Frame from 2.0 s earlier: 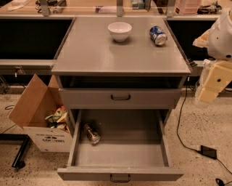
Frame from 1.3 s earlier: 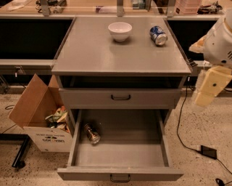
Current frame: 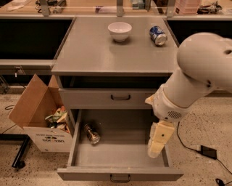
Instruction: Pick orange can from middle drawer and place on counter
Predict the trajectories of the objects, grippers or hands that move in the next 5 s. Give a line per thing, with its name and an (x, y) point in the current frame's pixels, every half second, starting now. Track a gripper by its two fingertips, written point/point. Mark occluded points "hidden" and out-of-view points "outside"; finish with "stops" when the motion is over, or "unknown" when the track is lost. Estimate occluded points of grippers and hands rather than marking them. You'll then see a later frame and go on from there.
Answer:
robot gripper: (152, 156)/(145, 101) (139, 161)/(135, 110) (128, 163)/(126, 116) (120, 163)/(120, 119) (111, 161)/(113, 120) (102, 159)/(106, 121) (99, 157)/(104, 122) (96, 153)/(103, 122) (92, 149)/(101, 122) (92, 149)/(101, 123) (89, 150)/(99, 123)

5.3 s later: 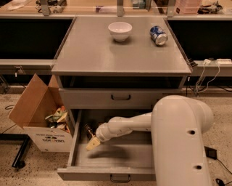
orange can: (92, 134) (92, 134) (92, 134) (91, 134) (91, 134) (96, 131) (100, 130) (103, 129) (105, 130) (106, 129) (110, 120)
robot gripper: (87, 150)/(98, 124) (86, 149)/(98, 124) (86, 146)/(98, 124) (87, 144)/(96, 127) (90, 142)/(95, 129) (94, 139)/(100, 127) (98, 138)/(105, 125) (103, 138)/(109, 125) (105, 139)/(111, 124) (107, 140)/(112, 122) (112, 133)/(116, 113)

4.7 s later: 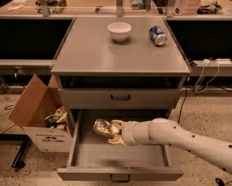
orange can: (106, 129) (112, 116) (118, 104) (121, 94) (124, 83) (129, 70) (137, 50) (139, 44) (137, 45) (135, 46) (135, 45)
robot gripper: (108, 141)/(112, 121) (113, 129)/(118, 109) (118, 117)/(124, 97) (121, 107)/(128, 87) (124, 97)/(132, 77) (128, 84)/(137, 64) (136, 66)/(146, 46) (138, 58)/(147, 40) (136, 56)/(145, 41) (135, 55)/(143, 42) (134, 57)/(145, 42)

